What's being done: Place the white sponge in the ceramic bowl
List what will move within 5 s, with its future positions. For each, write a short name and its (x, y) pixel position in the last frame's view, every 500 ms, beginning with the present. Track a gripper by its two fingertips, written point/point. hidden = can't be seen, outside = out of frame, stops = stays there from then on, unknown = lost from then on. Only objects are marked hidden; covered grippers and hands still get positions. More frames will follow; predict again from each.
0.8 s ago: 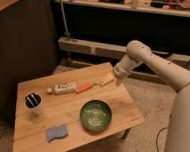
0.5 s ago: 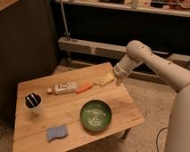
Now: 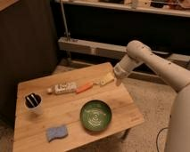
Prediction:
robot's right gripper: (101, 86)/(115, 84) (101, 86)/(115, 84) (101, 86)/(115, 84) (96, 87)/(107, 80) (91, 93)/(98, 79) (82, 94)/(85, 78) (62, 110)/(57, 91) (60, 130)/(52, 110) (58, 140)/(52, 120) (55, 139)/(51, 120) (55, 145)/(51, 124)

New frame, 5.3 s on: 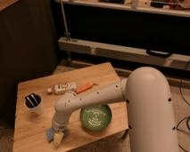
blue-gray sponge: (57, 134) (60, 129) (69, 112) (83, 95) (100, 99) (104, 106) (101, 112) (100, 113) (94, 118) (95, 118) (96, 117)
robot's right gripper: (54, 143)/(51, 128) (54, 131)/(54, 128) (61, 106)/(61, 105) (78, 90)/(78, 89) (99, 96)/(99, 95) (99, 99)/(99, 98) (96, 112)/(96, 103) (95, 117)/(94, 101) (90, 115)/(88, 97) stops

